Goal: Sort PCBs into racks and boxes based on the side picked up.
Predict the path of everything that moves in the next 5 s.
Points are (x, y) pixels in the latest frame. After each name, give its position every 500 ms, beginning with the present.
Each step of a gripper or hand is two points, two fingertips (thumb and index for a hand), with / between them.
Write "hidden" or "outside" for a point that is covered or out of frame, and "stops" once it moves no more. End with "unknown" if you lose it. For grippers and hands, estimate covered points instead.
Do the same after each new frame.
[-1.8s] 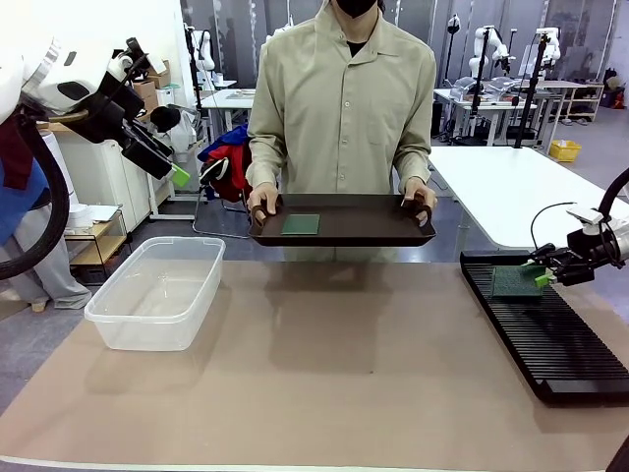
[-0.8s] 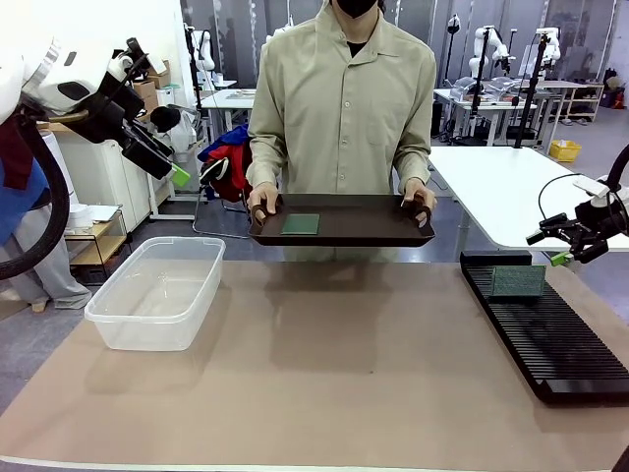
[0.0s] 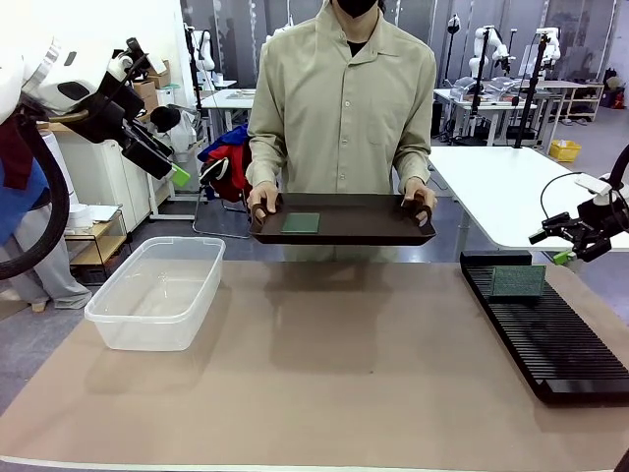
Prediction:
green circuit board: (301, 223) (301, 223) (302, 223) (302, 223) (301, 223) (301, 224) (301, 225) (301, 226) (302, 223) (299, 215) (297, 205)
dark brown tray: (342, 219) (343, 220) (343, 220) (343, 220) (343, 220) (342, 220) (343, 221) (343, 222) (344, 220) (341, 210) (339, 205)
hand on the left: (272, 210)/(261, 221) (273, 211)/(262, 222) (273, 211)/(262, 222) (273, 210)/(262, 221) (273, 210)/(262, 221) (272, 211)/(261, 222) (272, 212)/(261, 223) (272, 213)/(262, 223) (271, 207)/(258, 218) (286, 198)/(258, 209) (310, 196)/(278, 200)
hand on the right: (405, 204)/(422, 223) (405, 205)/(422, 224) (405, 206)/(422, 225) (406, 206)/(422, 225) (406, 205)/(421, 225) (406, 205)/(421, 225) (410, 205)/(421, 227) (413, 206)/(422, 228) (412, 210)/(422, 225) (409, 202)/(419, 211) (407, 197)/(417, 206)
robot's right gripper: (532, 241)/(554, 259) (536, 214)/(559, 232) (538, 175)/(544, 196) (543, 172)/(546, 193) (552, 171)/(552, 187) (570, 161)/(564, 172) (588, 156)/(583, 169) (596, 151)/(591, 166) stops

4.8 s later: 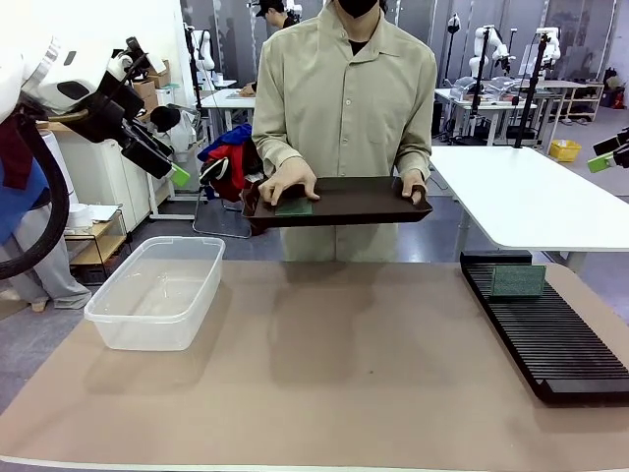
green circuit board: (294, 206) (302, 204) (294, 161) (269, 163) (239, 176) (243, 177) (257, 179) (262, 182) stops
dark brown tray: (337, 202) (342, 210) (341, 215) (333, 215) (323, 215) (331, 215) (338, 216) (341, 218) stops
hand on the left: (316, 198)/(274, 204) (302, 195)/(284, 196) (303, 159)/(292, 168) (277, 159)/(258, 169) (244, 167)/(213, 177) (248, 167)/(217, 177) (263, 169)/(231, 178) (264, 171)/(235, 181) (263, 172)/(236, 183) stops
hand on the right: (406, 195)/(415, 203) (409, 202)/(420, 211) (407, 204)/(418, 215) (398, 203)/(408, 213) (386, 202)/(396, 210) (396, 203)/(407, 211) (403, 208)/(414, 217) (404, 209)/(417, 219) stops
robot's left gripper: (184, 180)/(169, 155) (184, 180)/(169, 155) (184, 180)/(169, 155) (184, 180)/(169, 155) (184, 180)/(169, 155) (184, 180)/(169, 155) (184, 180)/(169, 155) (184, 180)/(169, 155) (184, 180)/(170, 156) (192, 153)/(182, 147) (209, 145)/(198, 153)

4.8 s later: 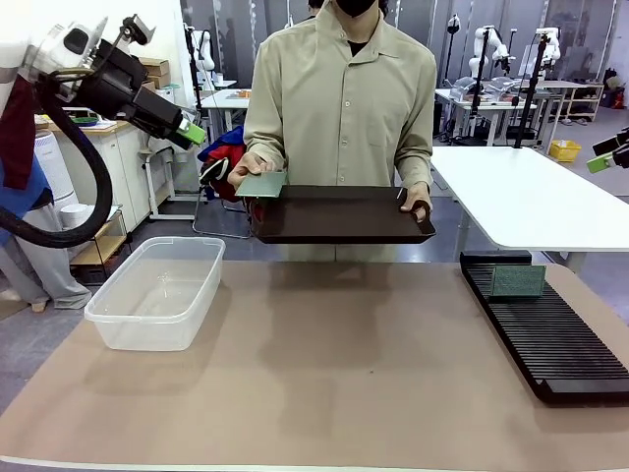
robot's left gripper: (203, 139)/(192, 145) (210, 147)/(198, 154) (209, 143)/(196, 151) (216, 129)/(200, 152) (219, 132)/(204, 161) (231, 144)/(218, 175) (230, 142)/(218, 173) (240, 152)/(232, 186) (242, 156)/(237, 192) (260, 172)/(258, 183) (257, 185)/(257, 185)

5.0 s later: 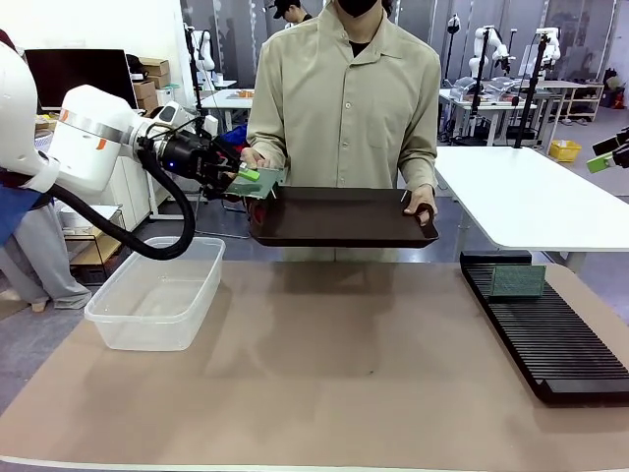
green circuit board: (254, 183) (251, 184) (250, 184) (250, 184) (250, 184) (250, 183) (250, 183) (250, 184) (226, 187) (207, 211) (188, 236)
hand on the left: (255, 167)/(232, 179) (252, 166)/(233, 175) (251, 165)/(233, 173) (251, 165)/(233, 173) (240, 160)/(233, 174) (255, 214)/(242, 224) (261, 214)/(250, 224) stops
hand on the right: (407, 212)/(423, 224) (406, 212)/(423, 223) (405, 212)/(420, 223) (404, 211)/(419, 223) (404, 208)/(418, 220) (395, 207)/(409, 218) (404, 210)/(418, 221) (414, 213)/(428, 223) stops
robot's left gripper: (257, 185)/(257, 185) (255, 189)/(255, 190) (255, 187)/(254, 188) (255, 188)/(254, 188) (255, 188)/(254, 188) (255, 188)/(254, 188) (255, 188)/(254, 188) (253, 188)/(252, 189) (230, 192)/(230, 193) (207, 210)/(206, 210) (182, 239)/(181, 239)

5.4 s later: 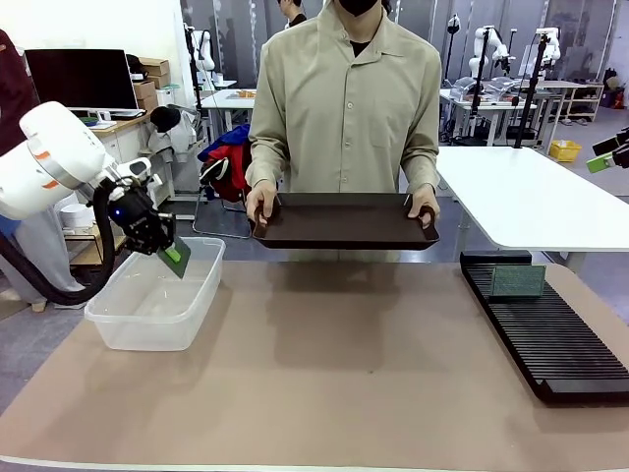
green circuit board: (173, 256) (175, 265) (175, 268) (176, 280) (181, 289) (184, 294) (184, 301) stops
robot's left gripper: (177, 260)/(177, 260) (179, 268)/(178, 269) (178, 271)/(177, 271) (178, 285)/(177, 285) (189, 291)/(180, 294) (194, 285)/(169, 294) (186, 277)/(153, 286) (187, 274)/(153, 282) (187, 275)/(153, 283) (185, 273)/(152, 281) (167, 242)/(136, 246)

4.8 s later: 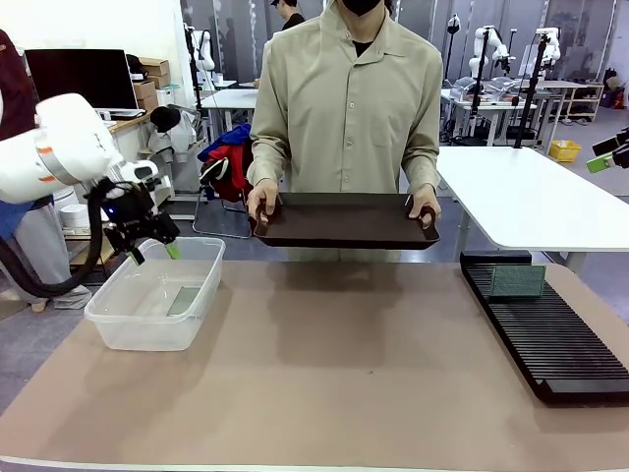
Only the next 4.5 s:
robot's left gripper: (176, 257)/(144, 263) (160, 220)/(131, 220) (171, 208)/(146, 204) (171, 209)/(146, 204) (172, 197)/(149, 190) (164, 171)/(145, 159) (159, 161)/(143, 147) (157, 150)/(141, 136) stops

